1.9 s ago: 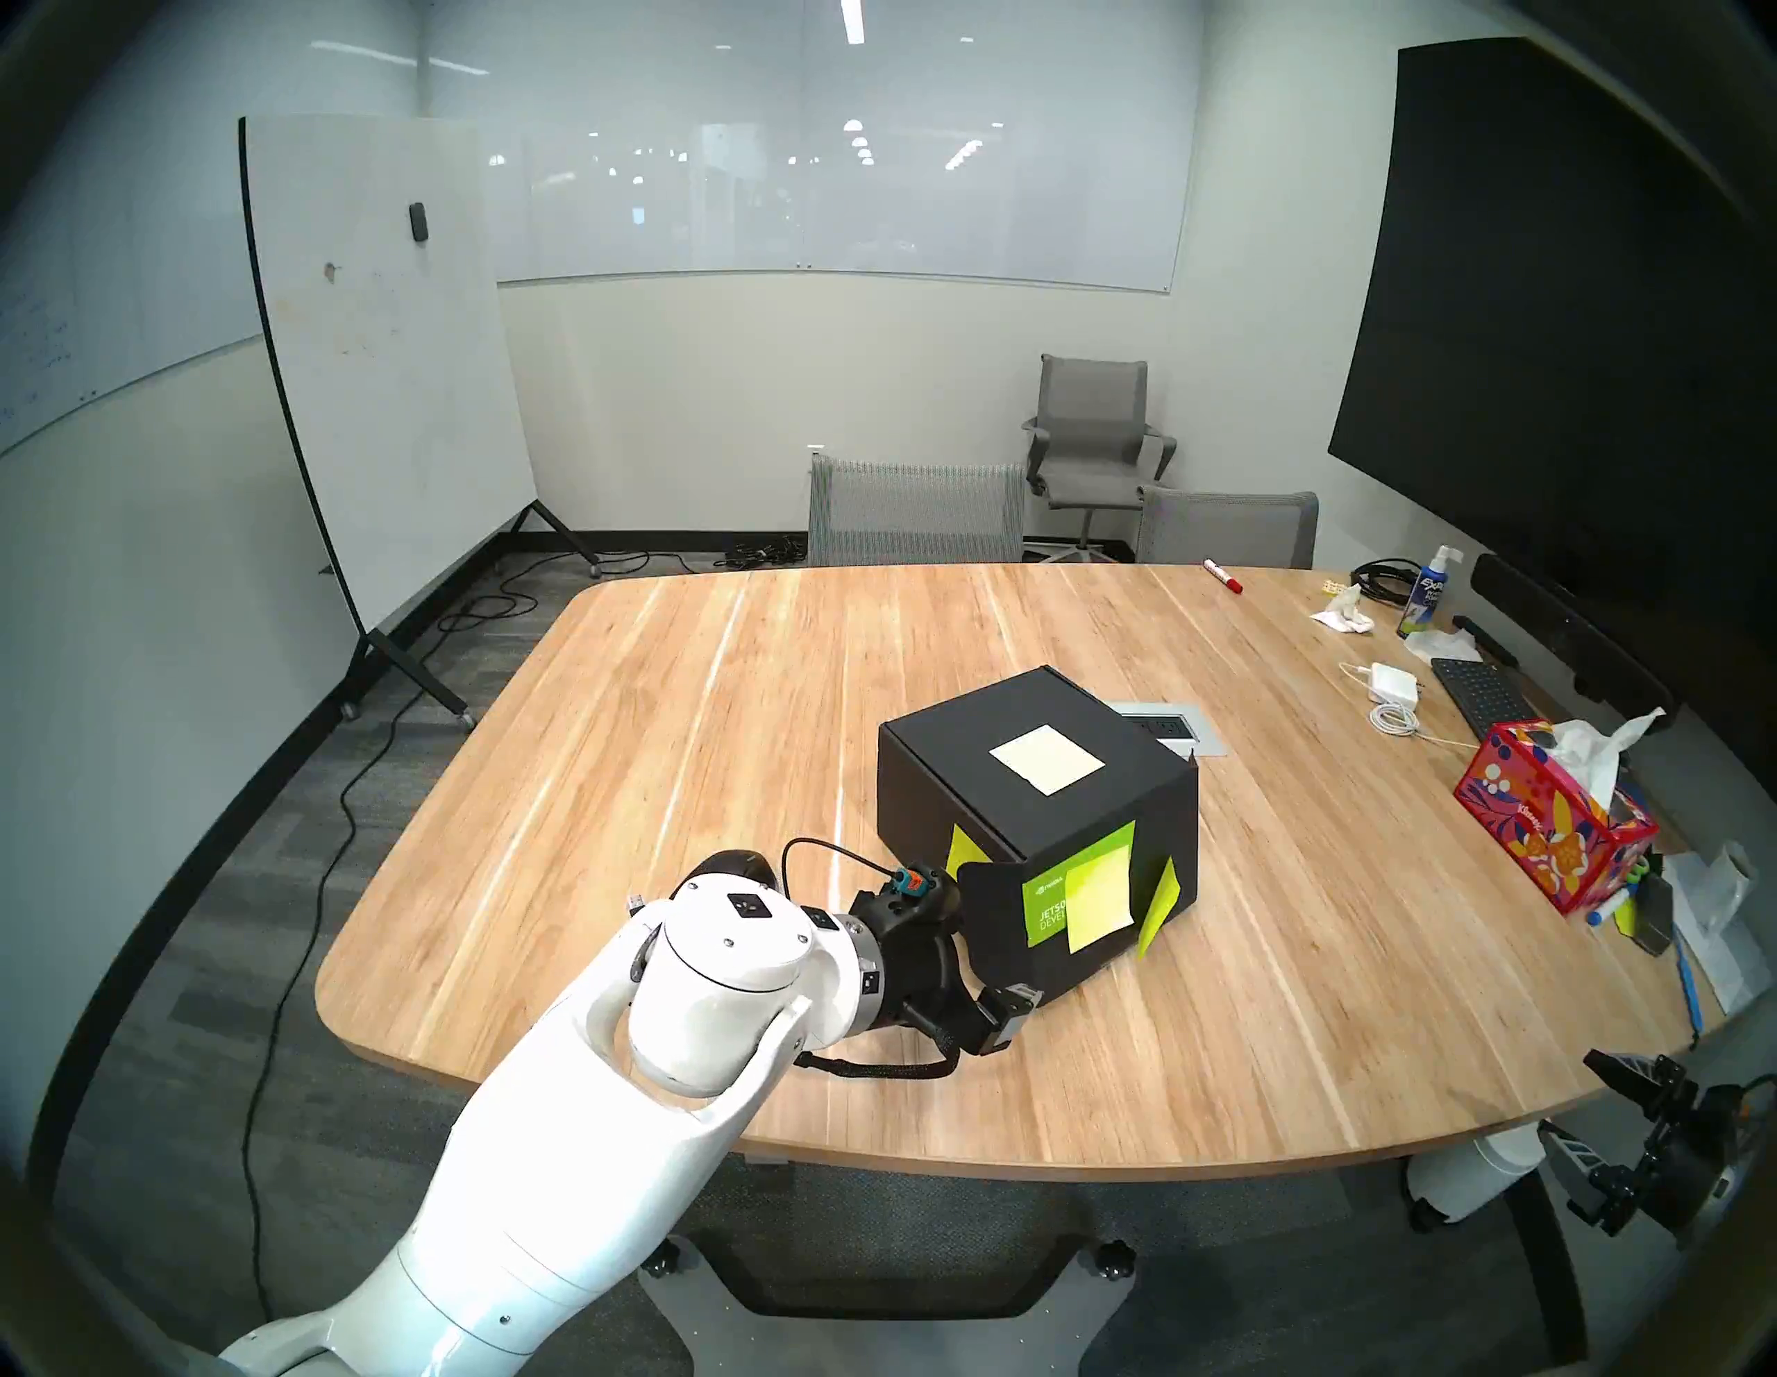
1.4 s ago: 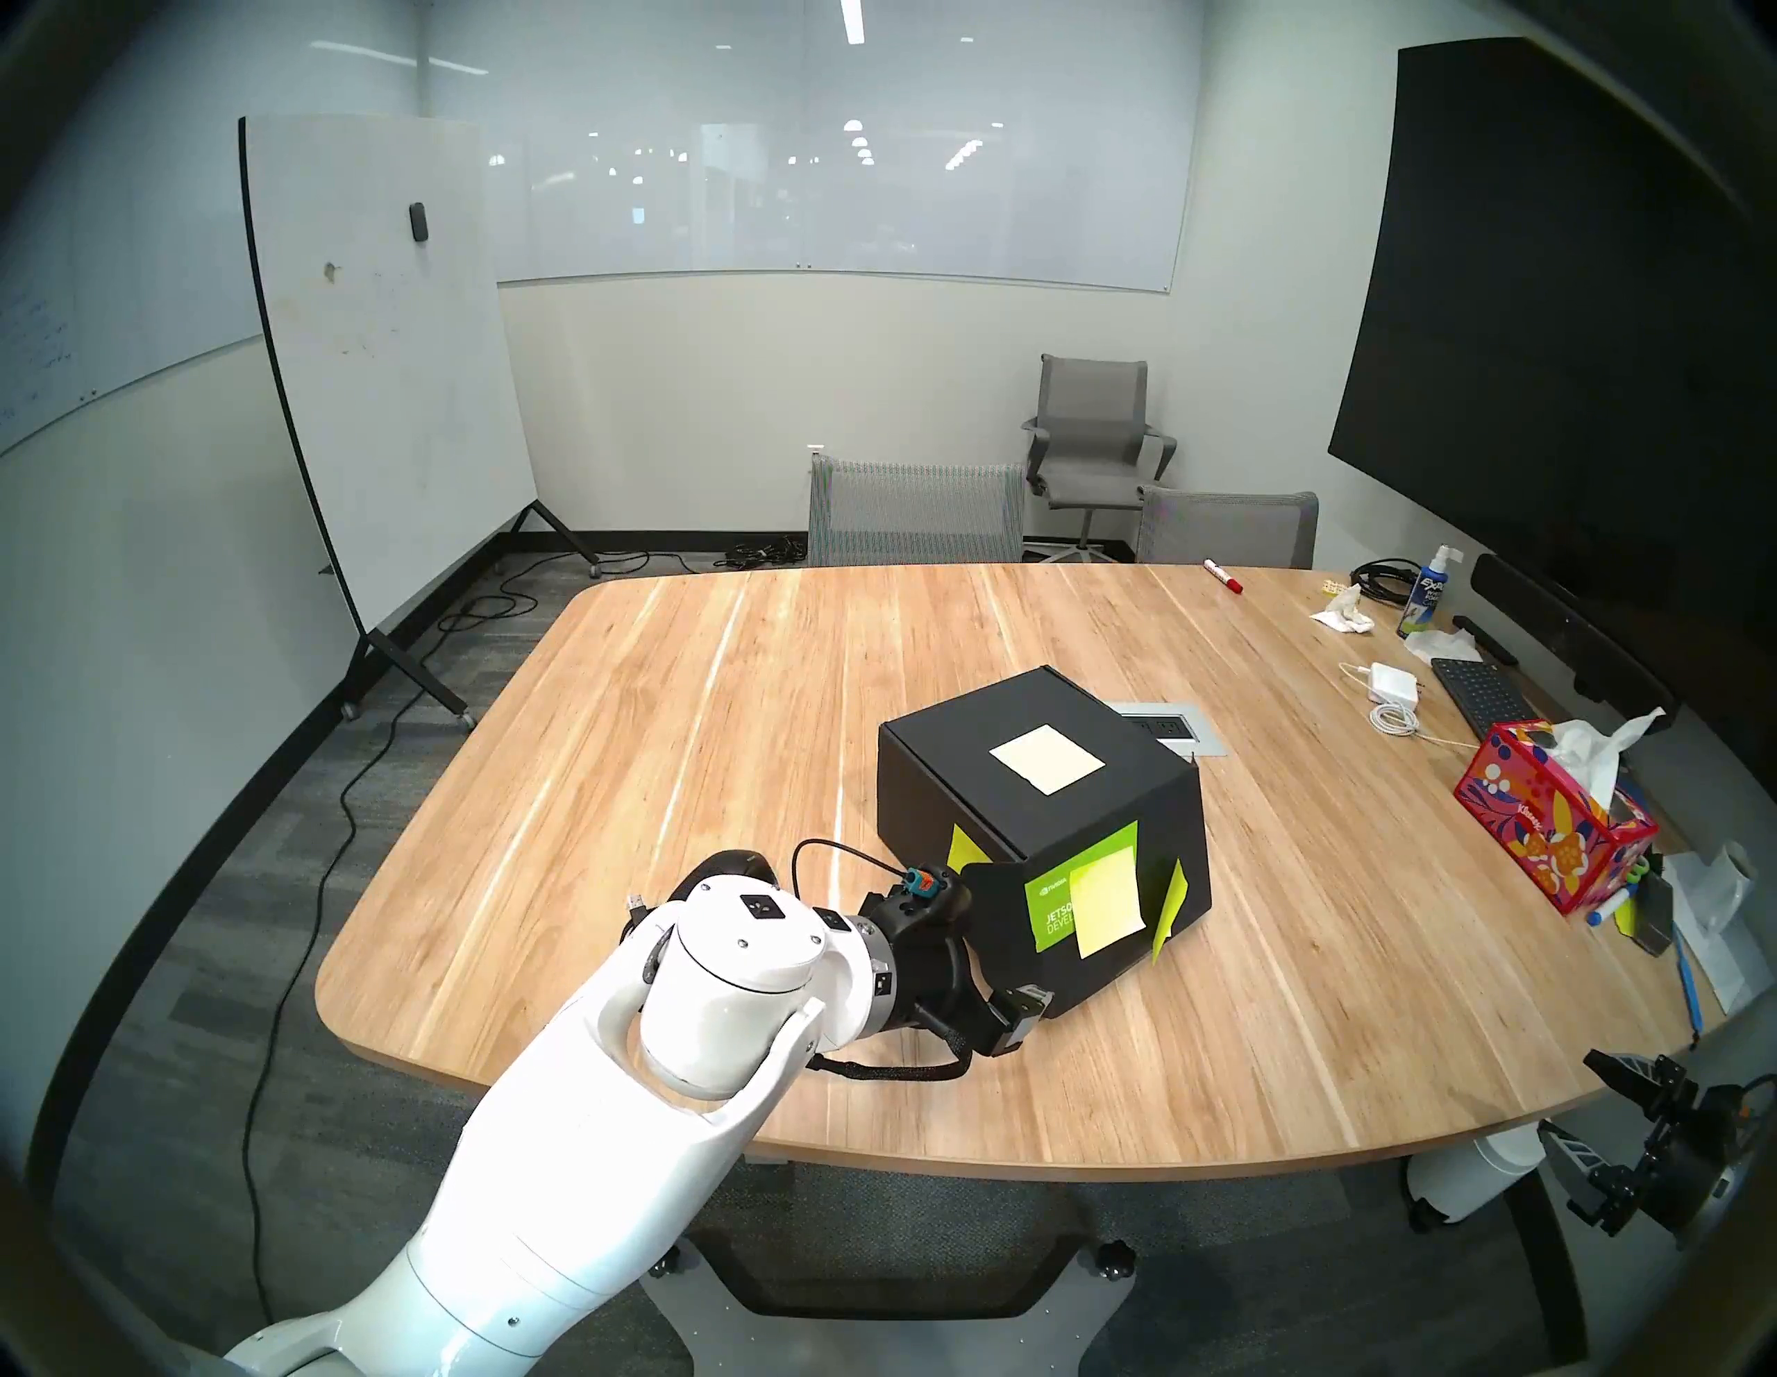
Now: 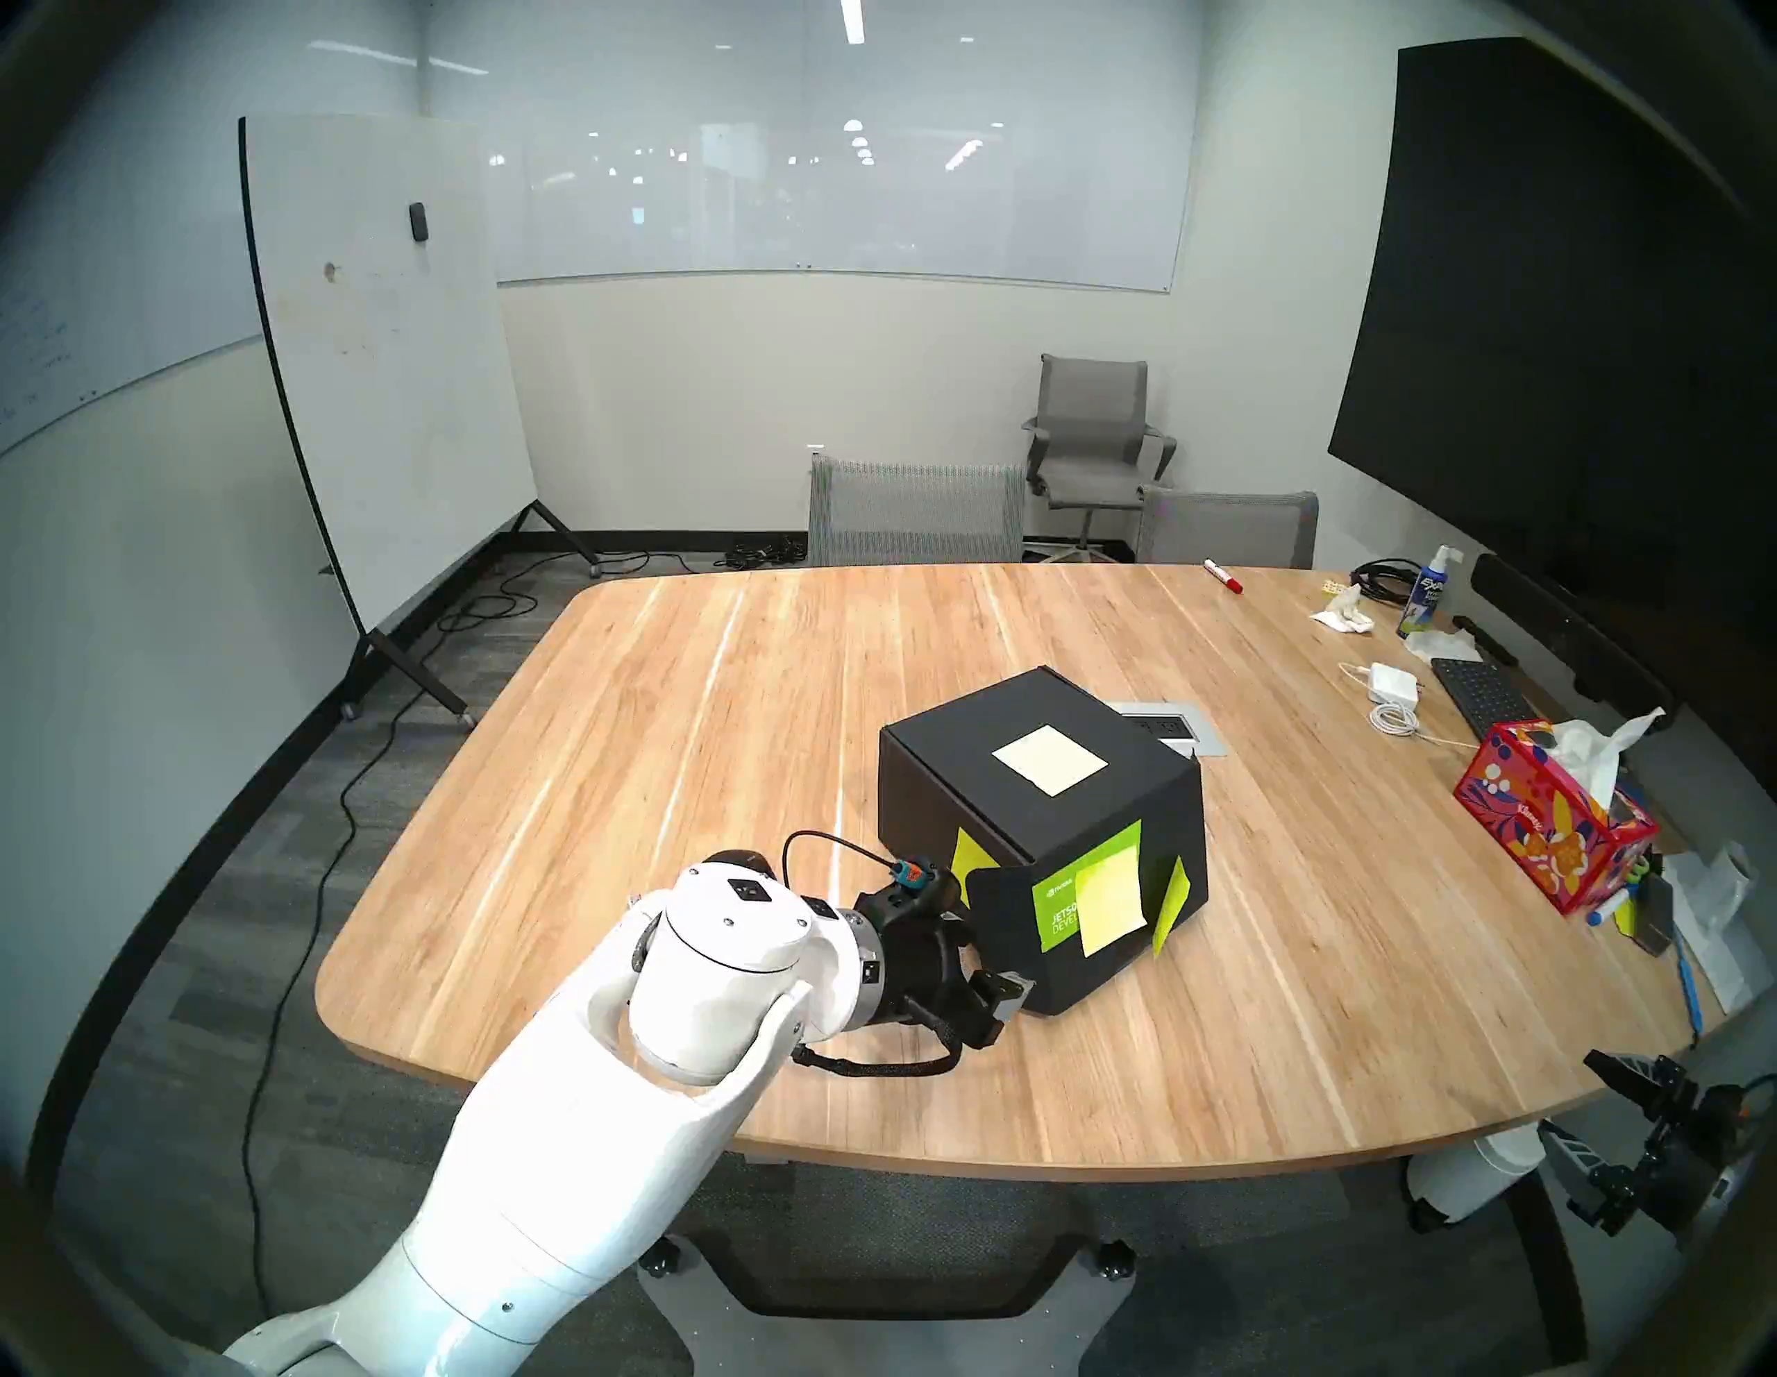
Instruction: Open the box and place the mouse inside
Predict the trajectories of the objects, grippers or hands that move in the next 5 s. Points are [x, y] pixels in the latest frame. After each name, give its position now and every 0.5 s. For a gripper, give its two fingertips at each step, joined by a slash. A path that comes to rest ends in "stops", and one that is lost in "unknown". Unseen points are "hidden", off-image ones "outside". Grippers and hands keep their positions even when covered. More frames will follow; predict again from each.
black cardboard box with sticky notes: [1041, 833] [1038, 830] [1038, 827] [1038, 823] [1038, 827] [1045, 828] [1053, 817] [1058, 790] [1063, 755] [1058, 725] [1050, 714]
robot's left gripper: [989, 938]/[1024, 968] [984, 928]/[1047, 981] [995, 931]/[1044, 971] [1015, 945]/[1019, 948] [998, 949]/[1002, 953] [1007, 933]/[1010, 934] [1034, 891]/[1037, 893] [1058, 807]/[1061, 809] [1050, 727]/[1053, 728] [1021, 672]/[1025, 673] [988, 638]/[991, 637]

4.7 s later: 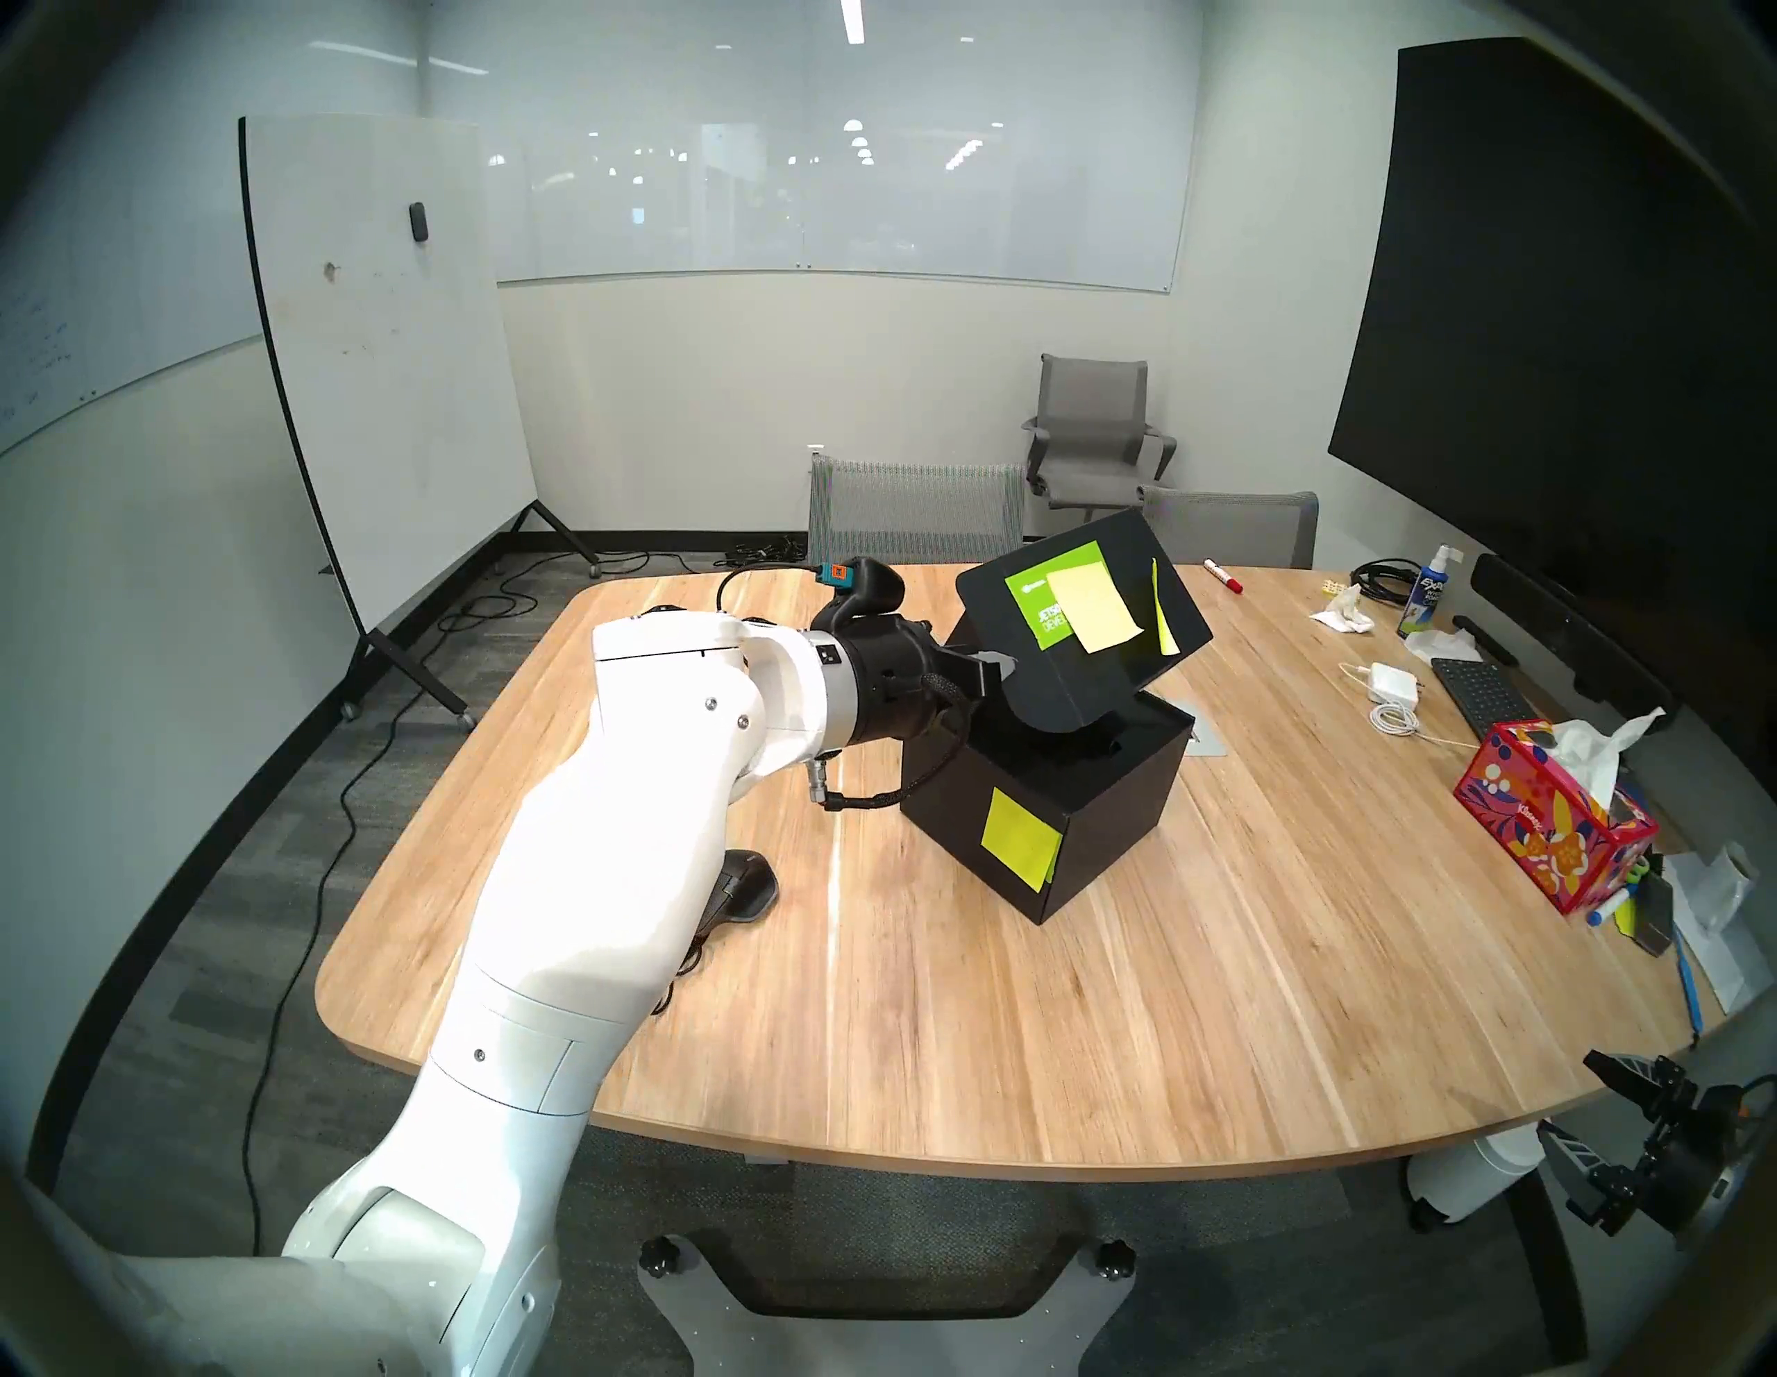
black cardboard box with sticky notes: [1055, 719] [1047, 711] [1036, 711] [1031, 718] [1027, 723] [1027, 714] [1027, 705] stops
robot's left gripper: [1014, 661]/[1017, 661] [962, 624]/[964, 623] [934, 623]/[936, 622] [919, 620]/[921, 619] [917, 659]/[919, 658] [910, 643]/[912, 642] [923, 585]/[926, 584] [932, 552]/[935, 550] [929, 559]/[968, 532] [906, 576]/[977, 524] [865, 550]/[932, 493]

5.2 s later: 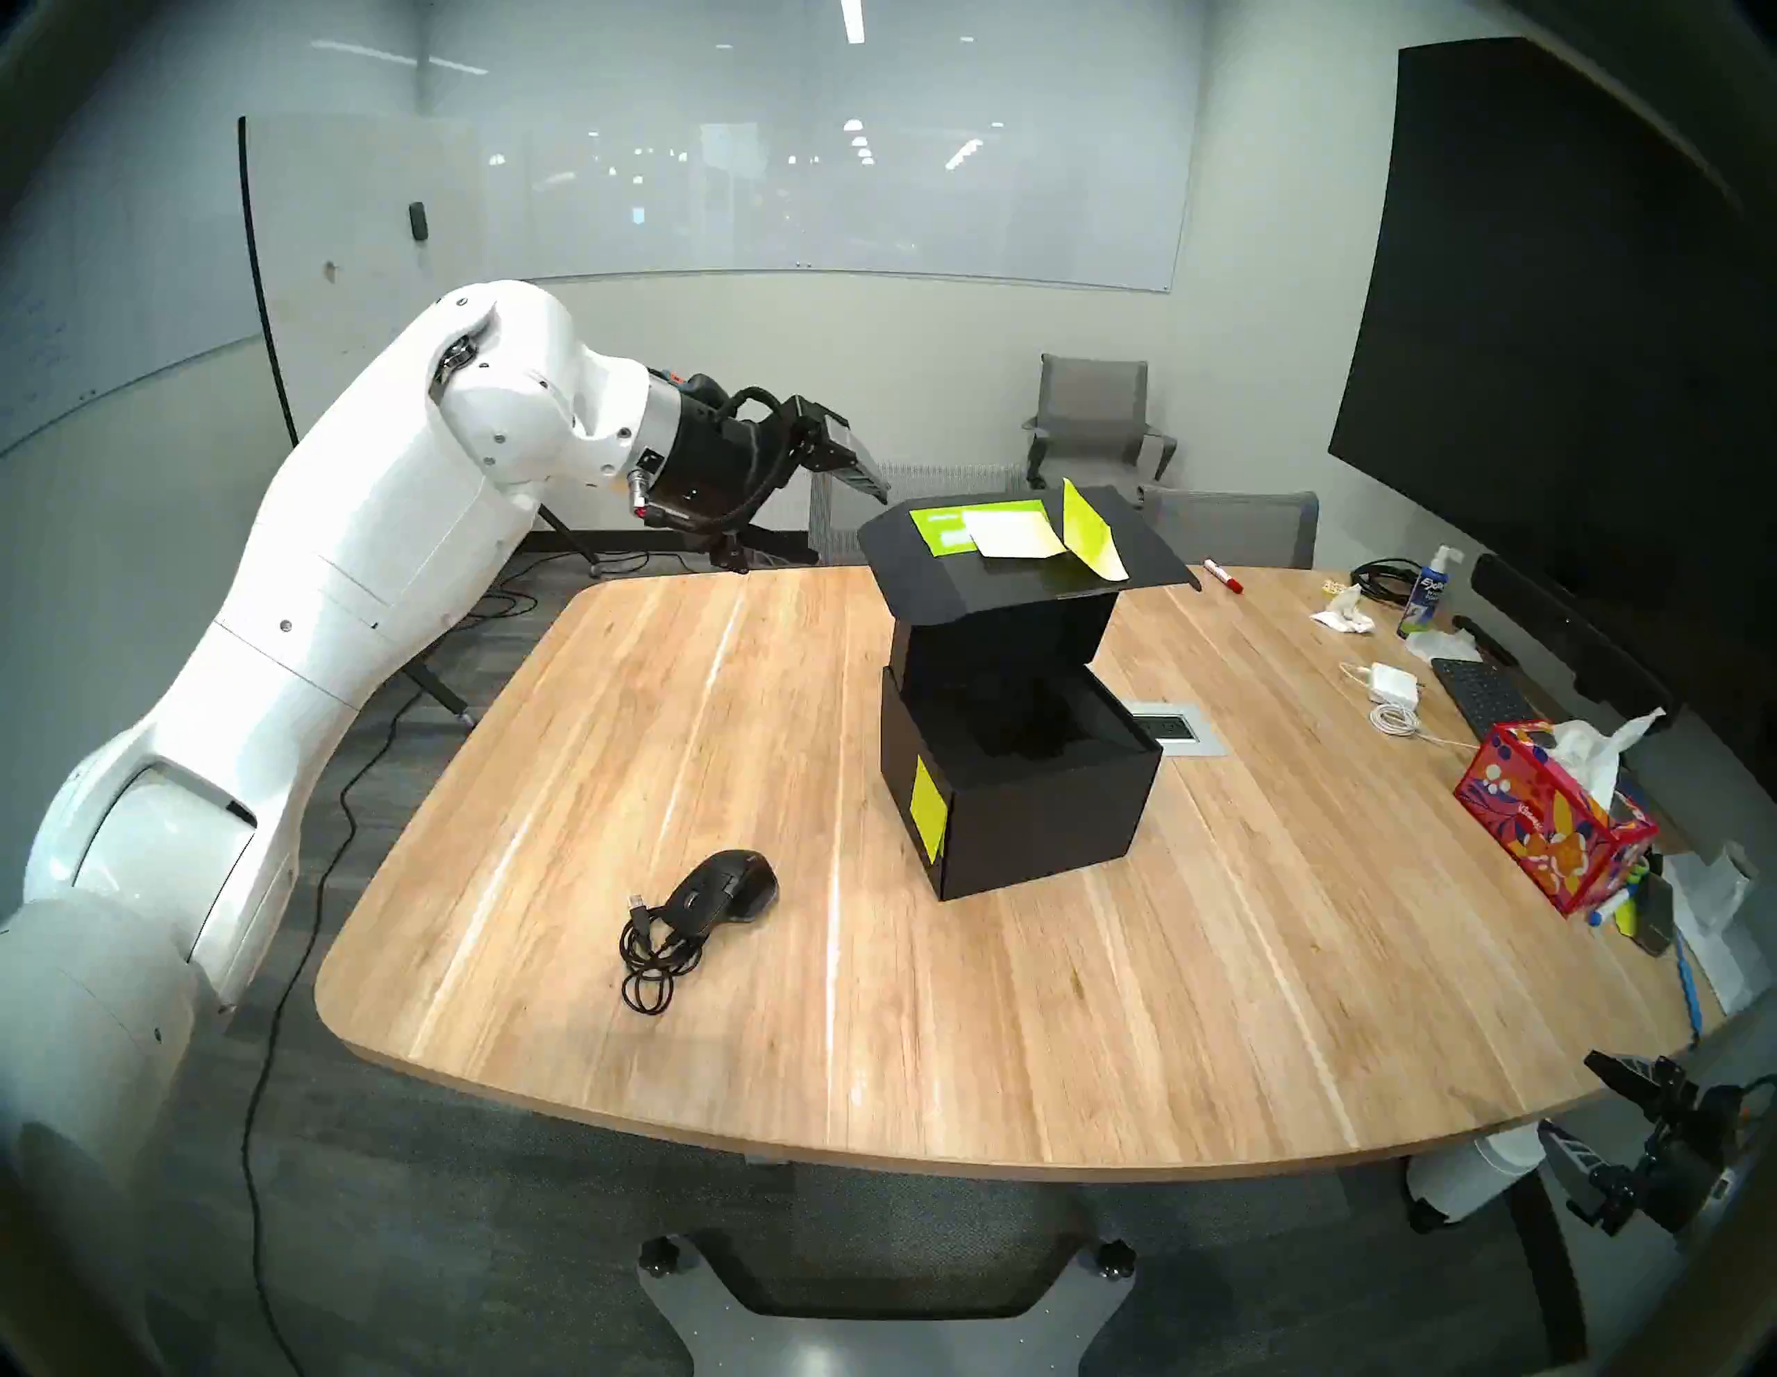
robot's left gripper: [826, 549]/[890, 489] [722, 560]/[780, 498] [633, 602]/[692, 545] [602, 708]/[673, 672] [610, 749]/[686, 730] [666, 770]/[748, 772] [725, 749]/[814, 766] [761, 750]/[852, 768] [807, 742]/[896, 760] [827, 732]/[914, 755] [833, 735]/[917, 764]

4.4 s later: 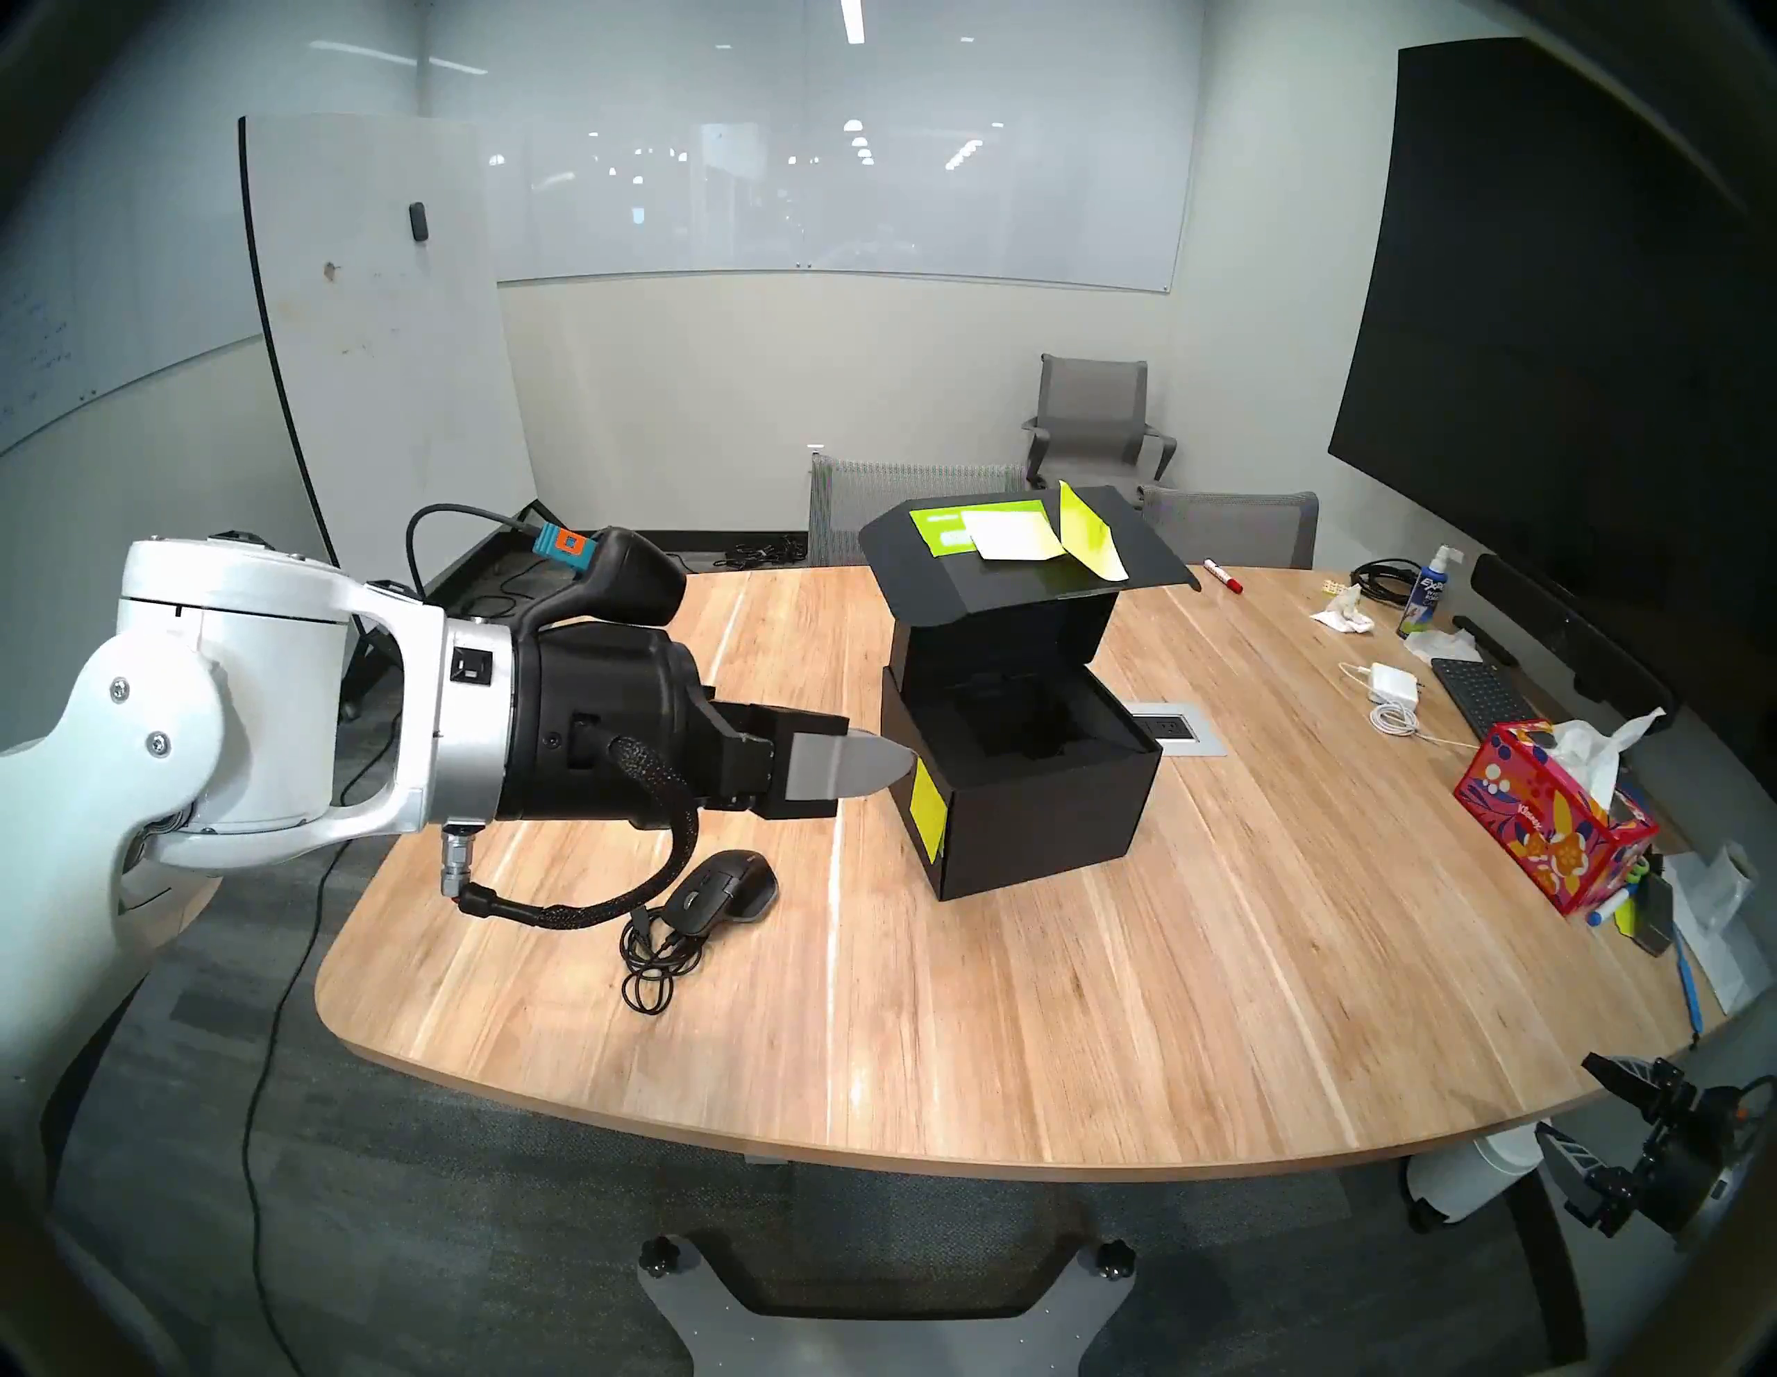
robot's left gripper: [825, 732]/[912, 754] [832, 735]/[917, 762] [835, 734]/[917, 765] [835, 733]/[916, 767] [834, 732]/[913, 769] [833, 732]/[909, 771] [831, 732]/[906, 774] [828, 733]/[902, 777] stops
robot's right gripper: [1562, 1058]/[1522, 1119] [1562, 1058]/[1522, 1119] [1563, 1058]/[1522, 1119] [1563, 1058]/[1522, 1119] [1563, 1058]/[1522, 1119] [1563, 1058]/[1522, 1118] [1563, 1058]/[1522, 1118] [1563, 1058]/[1522, 1118] [1563, 1053]/[1522, 1114] [1557, 1006]/[1517, 1067] [1505, 930]/[1469, 992]

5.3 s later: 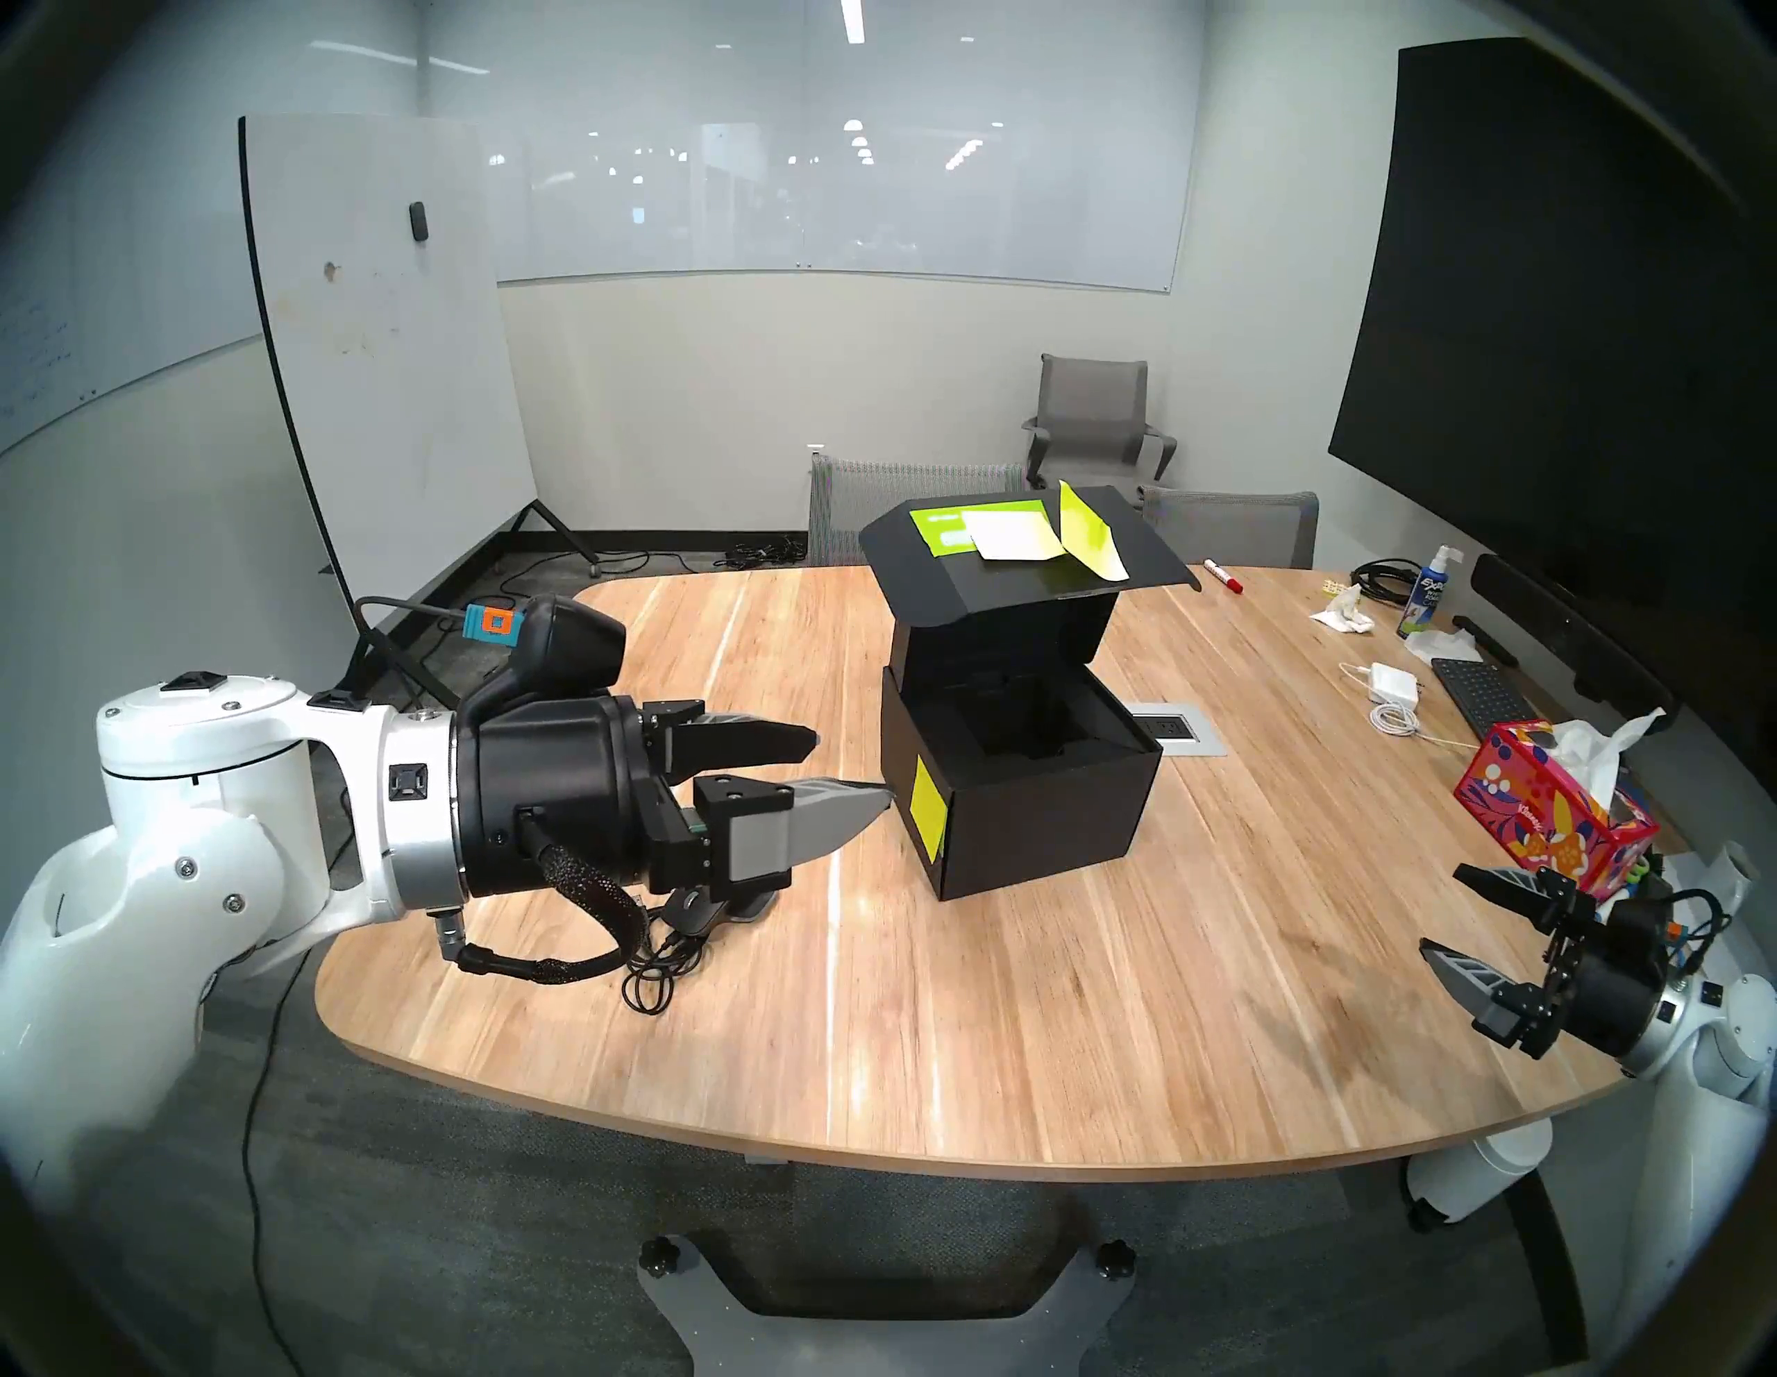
robot's right gripper: [1456, 881]/[1423, 947] [1415, 841]/[1385, 909] [1376, 814]/[1349, 882] [1343, 802]/[1319, 868] [1325, 776]/[1305, 840] [1315, 745]/[1298, 809] [1300, 723]/[1285, 783] [1278, 706]/[1264, 760] [1268, 683]/[1253, 735] [1266, 671]/[1249, 722] [1264, 664]/[1248, 716]

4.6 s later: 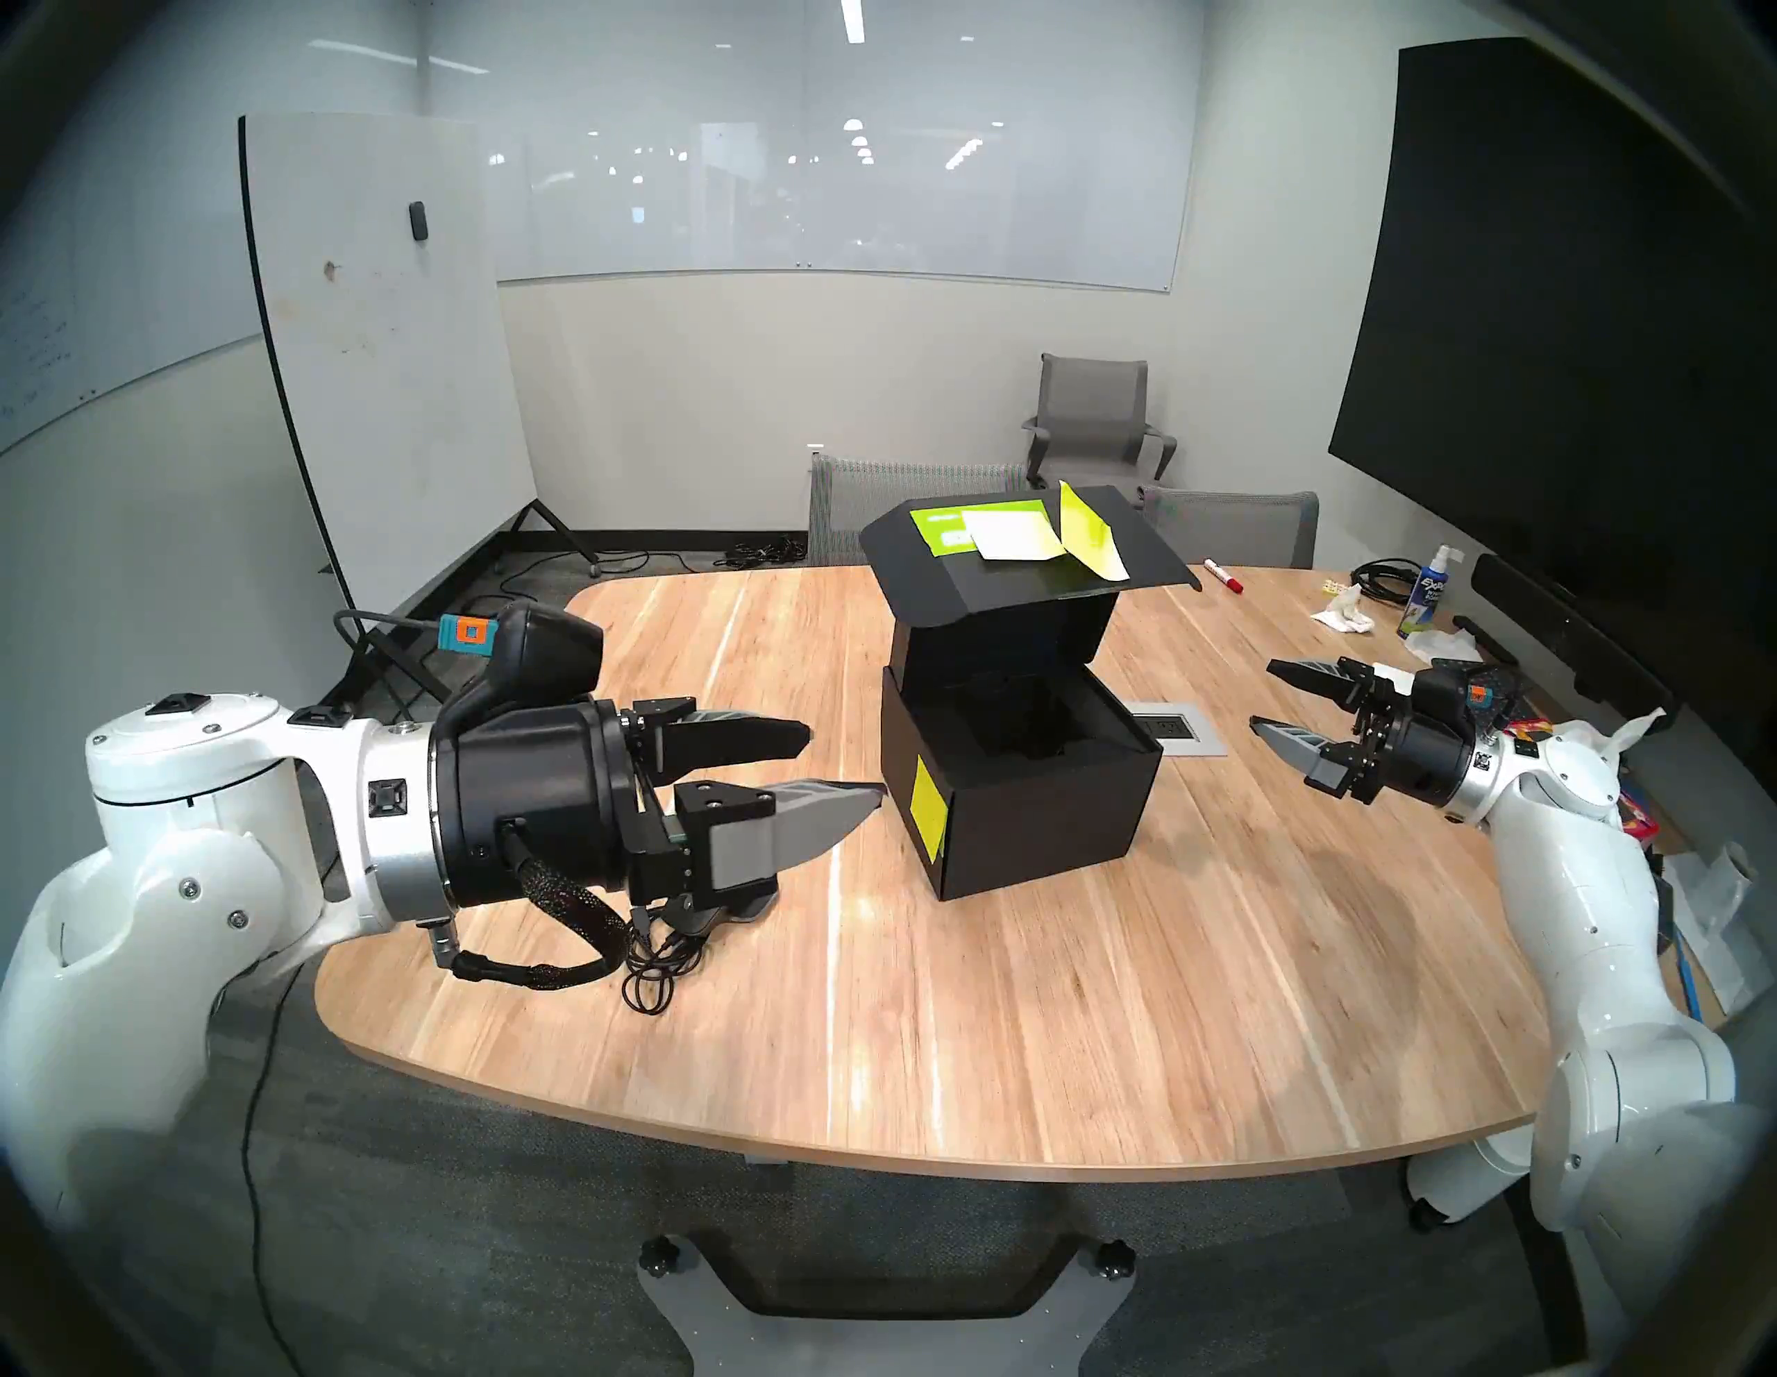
robot's right gripper: [1266, 670]/[1249, 721] [1264, 662]/[1247, 714] [1245, 649]/[1228, 702] [1208, 638]/[1192, 689] [1191, 623]/[1175, 673] [1179, 599]/[1162, 649] [1179, 577]/[1162, 629] [1179, 548]/[1162, 600] [1184, 529]/[1168, 578] [1191, 523]/[1175, 569] [1194, 515]/[1177, 560]

